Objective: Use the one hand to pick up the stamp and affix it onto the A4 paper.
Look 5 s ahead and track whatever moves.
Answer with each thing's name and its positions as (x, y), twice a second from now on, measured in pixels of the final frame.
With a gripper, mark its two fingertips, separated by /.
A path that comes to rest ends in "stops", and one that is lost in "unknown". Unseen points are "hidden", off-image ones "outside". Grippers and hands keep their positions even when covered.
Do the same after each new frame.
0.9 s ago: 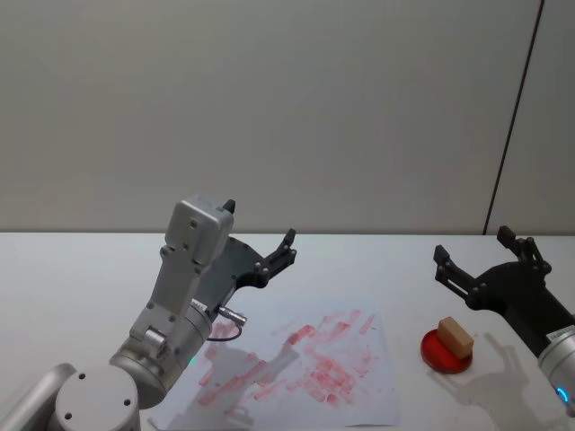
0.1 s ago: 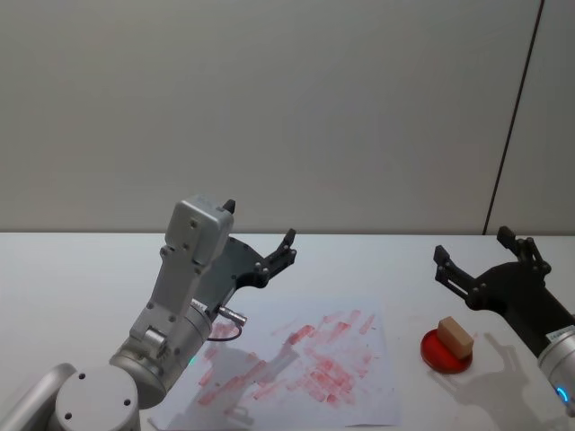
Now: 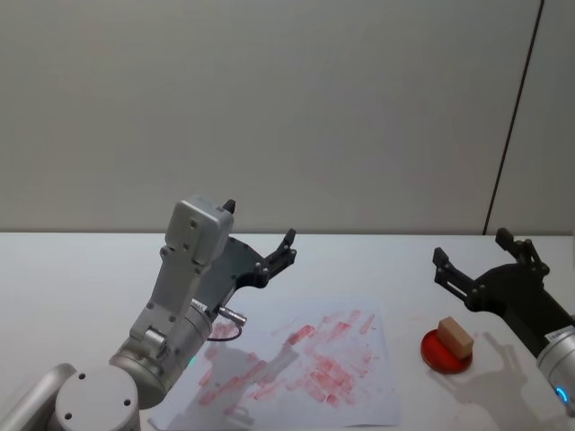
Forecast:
wooden block stamp: (456, 338) (456, 338) (456, 338) (456, 338) (456, 338) (452, 334) (436, 319) (415, 305) (380, 306) (369, 322) (366, 334)
robot's right gripper: (440, 255)/(498, 236) (432, 281)/(485, 260) (434, 316)/(483, 292) (437, 336)/(485, 312) (434, 341)/(473, 322) (445, 337)/(462, 329) (447, 323)/(458, 317) (407, 302)/(418, 296) (372, 305)/(383, 298) (360, 324)/(369, 317) (360, 335)/(369, 327)

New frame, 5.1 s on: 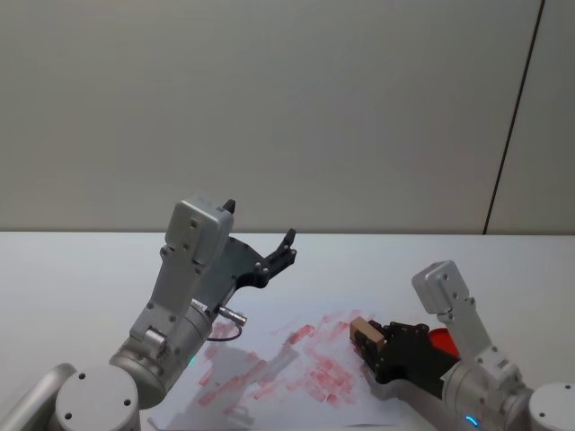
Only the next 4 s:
wooden block stamp: (367, 336) (368, 340) (369, 340) (379, 333) (403, 318) (426, 303) (442, 327) (450, 338) (451, 339)
robot's right gripper: (361, 336)/(370, 329) (363, 343)/(372, 335) (363, 345)/(372, 338) (365, 318)/(375, 311) (390, 283)/(400, 277) (421, 304)/(432, 298) (437, 328)/(447, 322) (443, 339)/(454, 332) (430, 337)/(462, 319)

